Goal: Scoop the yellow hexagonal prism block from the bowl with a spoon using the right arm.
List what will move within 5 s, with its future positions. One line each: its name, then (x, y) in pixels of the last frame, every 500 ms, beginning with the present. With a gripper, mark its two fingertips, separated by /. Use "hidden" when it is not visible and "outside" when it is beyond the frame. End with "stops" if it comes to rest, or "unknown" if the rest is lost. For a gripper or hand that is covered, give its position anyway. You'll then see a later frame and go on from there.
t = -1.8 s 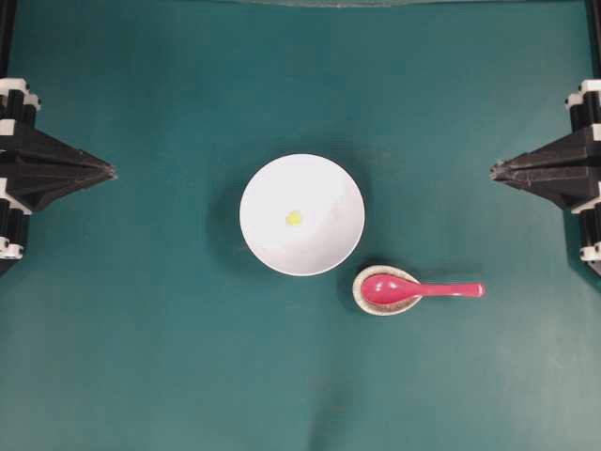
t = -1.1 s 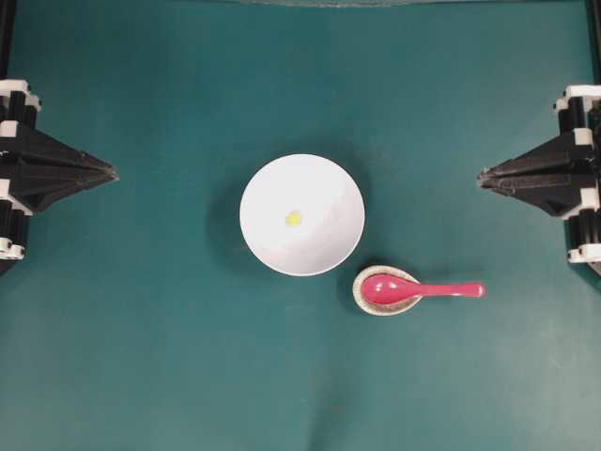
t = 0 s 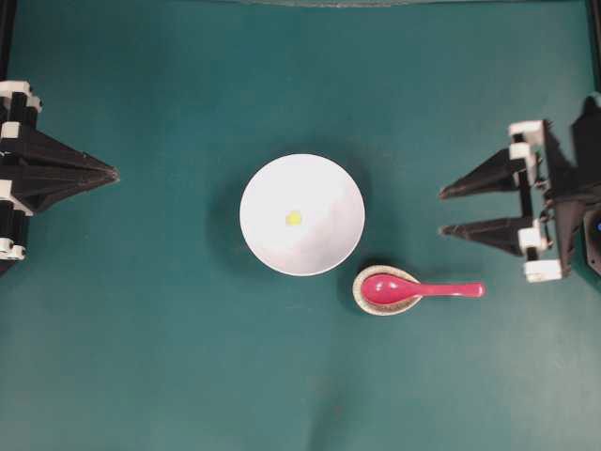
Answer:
red plastic spoon: (417, 289) (417, 289) (417, 289) (417, 289) (417, 289) (417, 289) (417, 289) (417, 289) (414, 288) (411, 287) (410, 279)
robot's right gripper: (452, 241)/(447, 181) (440, 273)/(435, 220) (447, 306)/(440, 255) (447, 315)/(439, 264) (442, 310)/(437, 262) (441, 311)/(435, 263) (441, 311)/(435, 263) (440, 306)/(435, 268) (438, 306)/(433, 271) (434, 301)/(429, 265) (426, 293)/(421, 255)

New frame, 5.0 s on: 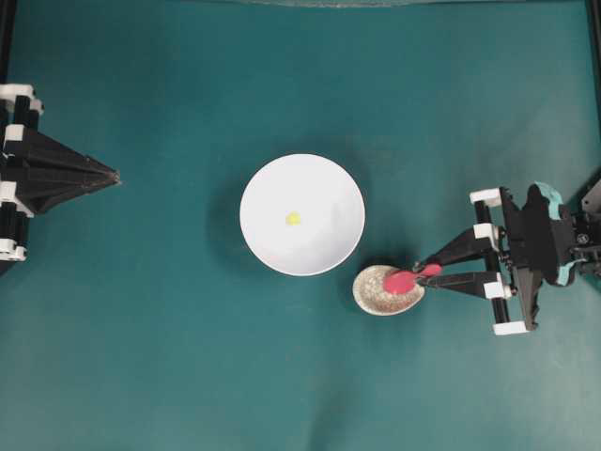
red plastic spoon: (409, 278) (409, 282) (410, 284) (421, 293) (416, 290) stops
robot's right gripper: (427, 293)/(421, 255) (430, 295)/(423, 257) (427, 300)/(421, 263) (426, 298)/(421, 262) (429, 296)/(425, 260) (429, 301)/(424, 255) (425, 309)/(423, 256) (437, 313)/(434, 261) (432, 310)/(432, 259) (435, 310)/(434, 259) (437, 309)/(436, 259)

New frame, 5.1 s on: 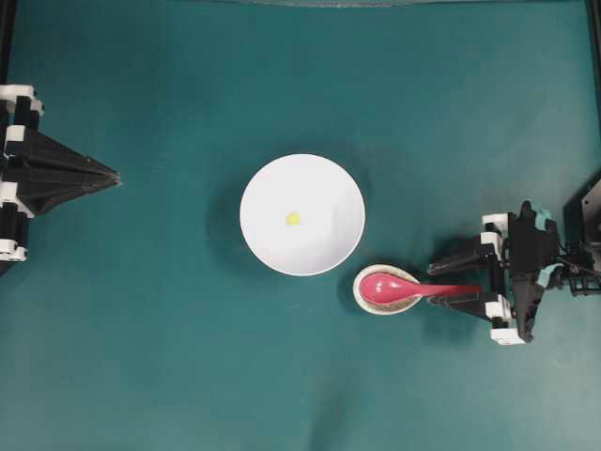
red plastic spoon: (416, 290) (416, 290) (416, 290) (416, 290) (413, 289) (418, 283) (422, 249) (416, 199) (401, 193) (376, 194) (352, 184)
robot's right gripper: (438, 308)/(436, 259) (440, 312)/(437, 262) (438, 313)/(434, 263) (438, 312)/(434, 264) (436, 304)/(433, 271) (445, 299)/(439, 262) (454, 264)/(446, 224) (438, 194)/(439, 157) (433, 210)/(431, 172) (399, 204)/(400, 168) (376, 194)/(381, 161)

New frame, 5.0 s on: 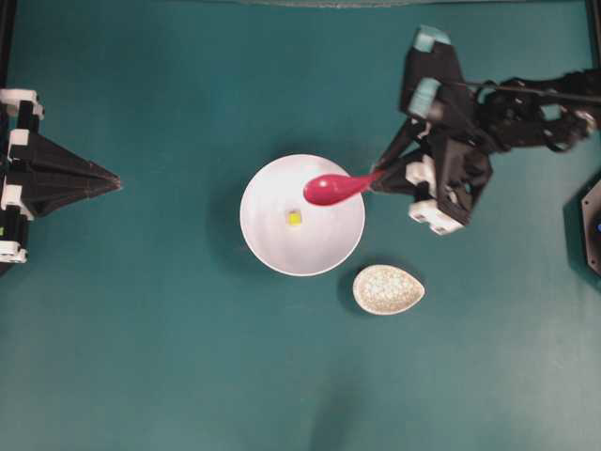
red plastic spoon: (352, 184) (345, 188) (347, 209) (338, 210) (327, 209) (315, 207) (312, 207) (311, 207) (313, 208) (317, 209) (320, 210)
yellow hexagonal block: (294, 218) (294, 218) (294, 218) (291, 218) (287, 218) (272, 216) stops
robot's right gripper: (377, 194)/(381, 161) (357, 200)/(366, 170) (360, 217)/(368, 186) (350, 220)/(357, 190) (335, 221)/(342, 191) (317, 219)/(325, 188) (314, 217)/(322, 187) (312, 217)/(320, 187) (311, 218)/(320, 188) (317, 218)/(327, 188) (319, 218)/(328, 189)

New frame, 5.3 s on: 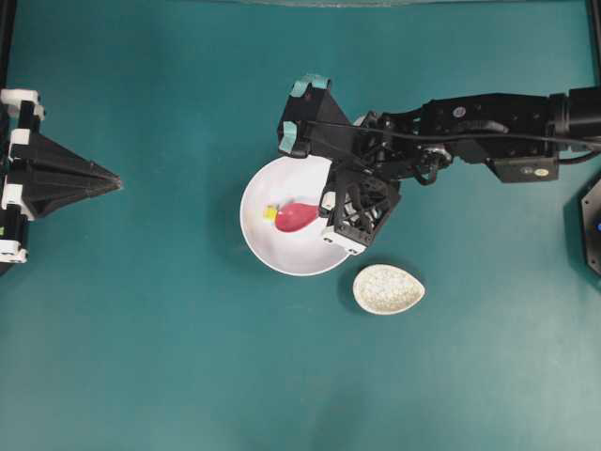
red plastic spoon: (320, 210) (322, 210) (321, 210) (318, 210) (315, 207) (313, 204) (313, 203) (318, 204) (324, 203) (328, 201) (338, 197)
yellow hexagonal block: (270, 213) (273, 214) (272, 214) (269, 212) (263, 209) (257, 206) (258, 205) (265, 206) (291, 217) (313, 227) (313, 226)
robot's right gripper: (320, 218)/(329, 189) (320, 218)/(329, 188) (321, 217)/(330, 188) (320, 217)/(329, 188) (315, 214)/(325, 186) (313, 211)/(322, 182) (312, 211)/(322, 182) (316, 211)/(326, 183) (326, 211)/(336, 183) (330, 212)/(340, 184) (343, 205)/(351, 175)

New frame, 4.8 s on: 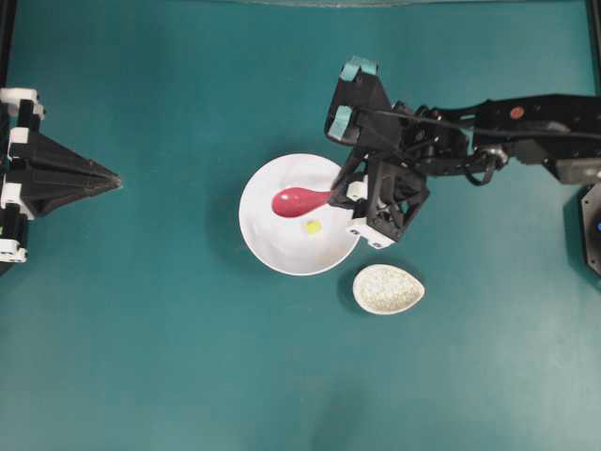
red plastic spoon: (328, 198) (358, 194) (355, 210) (347, 219) (342, 222) (339, 222) (331, 215) (322, 209) (325, 193) (351, 158) (390, 214)
yellow hexagonal block: (313, 226) (313, 226) (313, 226) (313, 226) (313, 227) (312, 226) (302, 220) (287, 210) (285, 211) (309, 232) (305, 226)
robot's right gripper: (330, 206)/(339, 176) (369, 207)/(377, 175) (374, 216)/(386, 186) (365, 229)/(379, 201) (356, 231)/(371, 204) (353, 232)/(368, 205) (340, 225)/(354, 199) (334, 217)/(345, 198) (333, 215)/(343, 197) (361, 171)/(370, 149) (416, 230)/(421, 205)

